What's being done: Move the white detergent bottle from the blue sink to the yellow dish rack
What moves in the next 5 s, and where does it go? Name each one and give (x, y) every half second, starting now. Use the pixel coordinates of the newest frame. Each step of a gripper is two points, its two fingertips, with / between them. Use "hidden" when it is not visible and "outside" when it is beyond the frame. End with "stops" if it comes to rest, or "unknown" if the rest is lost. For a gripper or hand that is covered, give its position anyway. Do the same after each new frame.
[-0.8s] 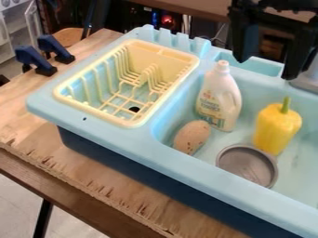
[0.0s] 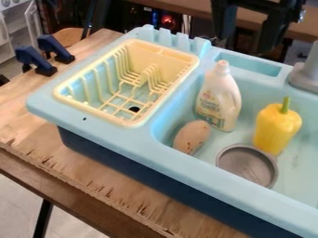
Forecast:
white detergent bottle: (219, 98) (219, 98) (219, 98) (220, 99) (222, 100) (219, 101) (220, 66) (181, 30) (136, 37) (119, 67) (115, 91)
black robot gripper: (222, 42)/(263, 52) (215, 50)/(254, 62) (208, 59)/(244, 72) (207, 66)/(237, 77) (211, 73)/(232, 80) (208, 73)/(227, 80) (205, 32)/(225, 37) outside (98, 8)/(117, 13) (99, 37)/(117, 41) (98, 66)/(113, 71)

